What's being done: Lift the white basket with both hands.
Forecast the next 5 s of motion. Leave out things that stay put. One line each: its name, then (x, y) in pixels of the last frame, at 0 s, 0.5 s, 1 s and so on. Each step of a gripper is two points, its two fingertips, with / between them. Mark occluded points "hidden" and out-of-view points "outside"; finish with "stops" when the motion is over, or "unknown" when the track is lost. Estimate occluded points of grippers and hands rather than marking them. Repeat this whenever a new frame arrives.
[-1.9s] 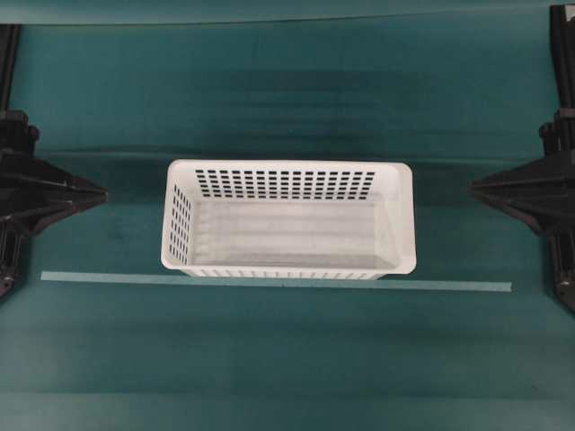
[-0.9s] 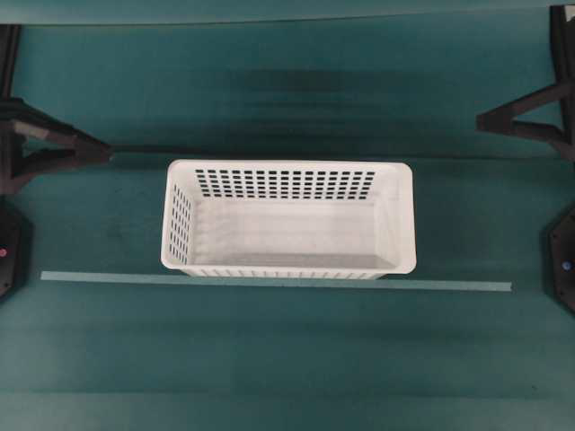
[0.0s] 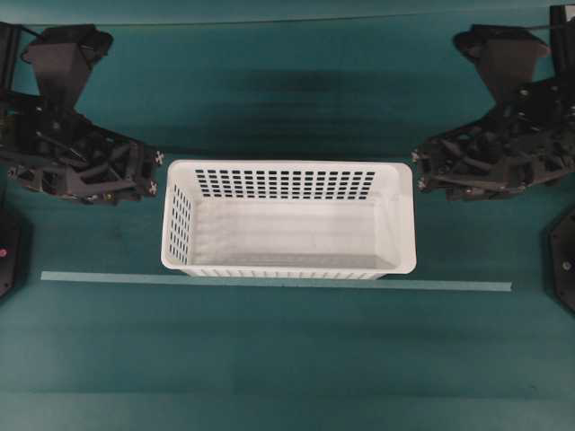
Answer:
white perforated basket: (288, 220) (288, 220) (288, 220) (288, 220) (288, 220) (288, 220) (288, 220) (288, 220) (289, 220) (289, 217) (287, 206)
robot's left gripper: (149, 189)/(149, 189) (169, 189)/(169, 189) (170, 203)/(170, 203) (152, 214)/(201, 223) (153, 216)/(214, 225) (149, 218)/(210, 224) (154, 223)/(212, 229) (154, 225)/(211, 231) (176, 225)/(225, 229) (201, 228)/(201, 228) (198, 226)/(199, 226)
robot's right gripper: (444, 194)/(445, 193) (429, 183)/(430, 182) (398, 186)/(406, 185) (381, 207)/(439, 205) (374, 206)/(432, 209) (357, 212)/(414, 215) (361, 231)/(416, 233) (364, 234)/(419, 235) (367, 233)/(417, 234) (379, 233)/(391, 233) (375, 227)/(387, 228)

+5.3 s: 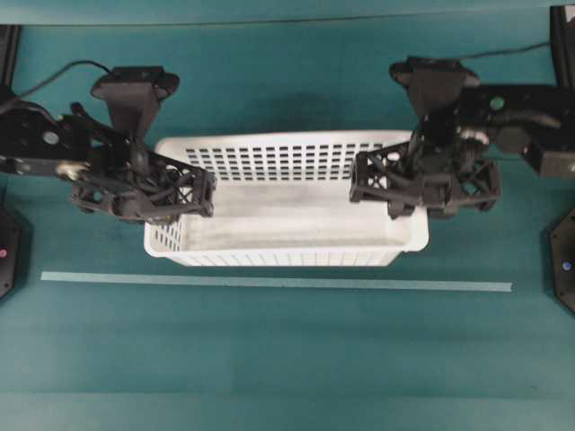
white perforated basket: (287, 199) (279, 171) (290, 137) (297, 100) (306, 67) (304, 62) (302, 79) (298, 117) (296, 158) (293, 184) (284, 202)
robot's left gripper: (191, 212)/(192, 212) (169, 178)/(170, 178) (166, 147)/(167, 147) (155, 109)/(156, 110) (140, 80)/(141, 80) (139, 78)/(140, 78) (147, 107)/(148, 107) (159, 146)/(159, 146) (171, 182)/(172, 182) (177, 205)/(178, 205) (180, 223)/(181, 223)
robot's right gripper: (386, 213)/(399, 214) (393, 192)/(407, 192) (416, 163)/(432, 163) (448, 120)/(467, 119) (468, 84)/(489, 83) (467, 74)/(488, 72) (460, 92)/(480, 89) (434, 144)/(451, 141) (411, 183)/(425, 181) (395, 208)/(408, 207) (382, 225)/(394, 224)

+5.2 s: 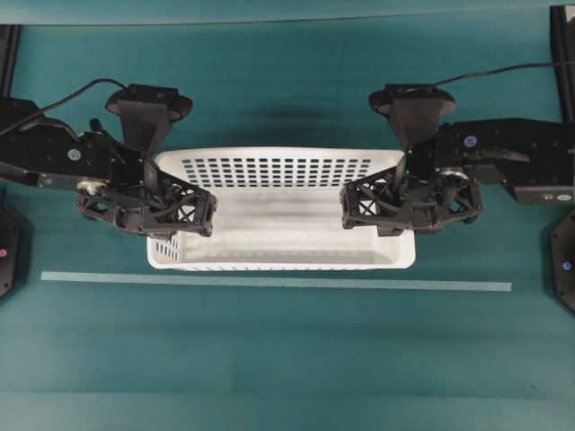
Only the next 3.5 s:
white perforated basket: (280, 209) (283, 216) (285, 218) (286, 219) (288, 221) stops
robot's left gripper: (180, 225)/(180, 225) (187, 229)/(187, 229) (193, 229)/(194, 229) (200, 230)/(200, 230) (201, 231)/(202, 231) (183, 226)/(236, 239) (182, 219)/(236, 232) (169, 195)/(219, 207)
robot's right gripper: (382, 230)/(394, 229) (379, 238)/(391, 237) (380, 241)/(391, 239) (385, 245)/(397, 243) (384, 245)/(396, 244) (358, 254)/(413, 244) (367, 238)/(422, 231) (359, 201)/(415, 199)

